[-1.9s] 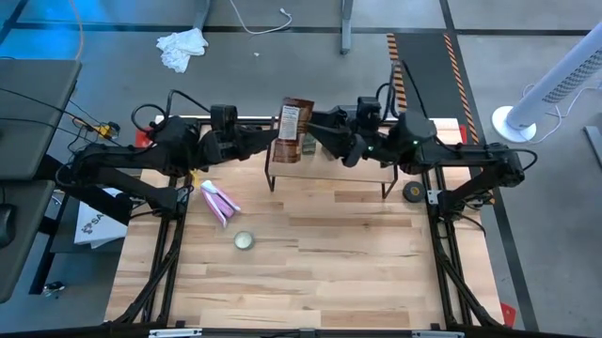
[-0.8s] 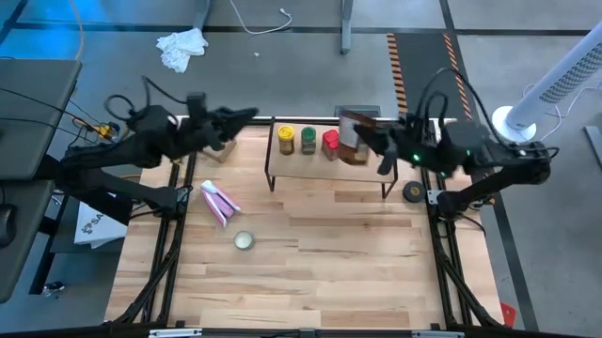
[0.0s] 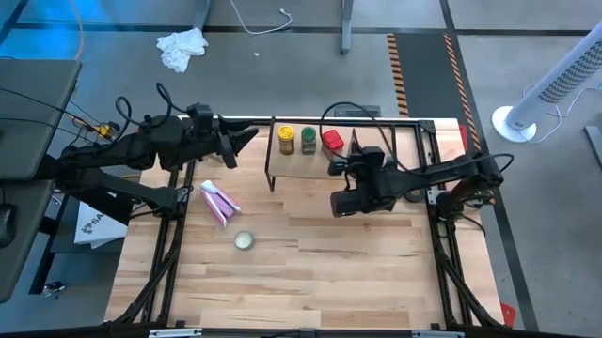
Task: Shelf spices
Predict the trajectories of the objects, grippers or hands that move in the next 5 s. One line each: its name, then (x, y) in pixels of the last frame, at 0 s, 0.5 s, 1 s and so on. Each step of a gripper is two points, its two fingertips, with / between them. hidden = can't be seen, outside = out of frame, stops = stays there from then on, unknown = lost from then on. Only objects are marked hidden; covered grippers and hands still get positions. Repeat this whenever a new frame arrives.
robot's left gripper: (253, 121)/(258, 129) (253, 121)/(258, 129) (252, 121)/(258, 128) (248, 111)/(254, 117) (251, 115)/(257, 123) (246, 145)/(246, 145) (247, 185)/(247, 185) (249, 191)/(249, 191) (251, 183)/(251, 183) (250, 171)/(250, 171) (250, 172)/(250, 172)
robot's right gripper: (354, 143)/(354, 143) (351, 141)/(351, 141) (348, 142)/(353, 141) (349, 144)/(355, 143) (356, 127)/(364, 125) (328, 162)/(328, 162) (319, 195)/(319, 195) (329, 173)/(329, 173) (336, 188)/(336, 188) (344, 186)/(344, 186) (350, 182)/(350, 182)

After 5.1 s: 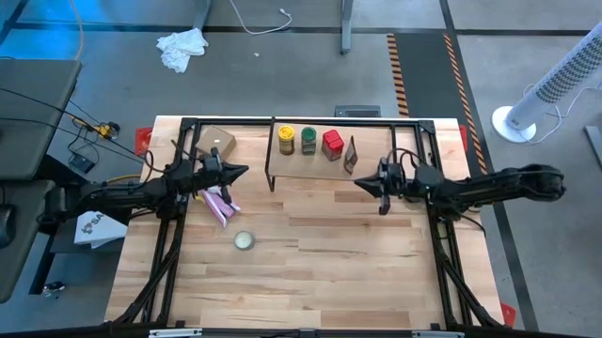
robot's left gripper: (249, 169)/(249, 169) (248, 167)/(248, 167) (247, 165)/(247, 165) (244, 165)/(244, 165) (235, 159)/(235, 159) (230, 157)/(230, 158) (235, 167)/(235, 167) stops
robot's right gripper: (352, 183)/(352, 183) (355, 193)/(355, 193) (356, 198)/(356, 198) (360, 198)/(360, 198) (372, 190)/(372, 189) (386, 173)/(386, 173) (385, 177)/(385, 177) (383, 180)/(383, 180) (380, 199)/(380, 199) stops

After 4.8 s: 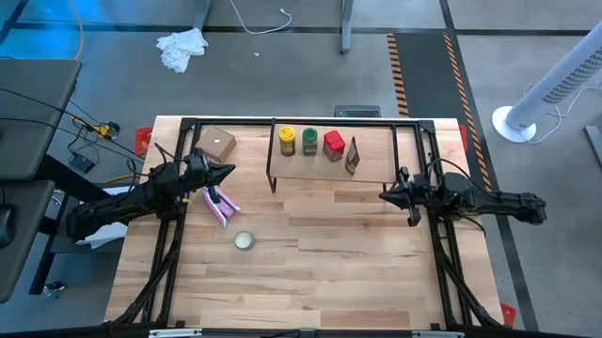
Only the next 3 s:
robot's left gripper: (236, 167)/(236, 167) (238, 182)/(238, 182) (238, 196)/(238, 196) stops

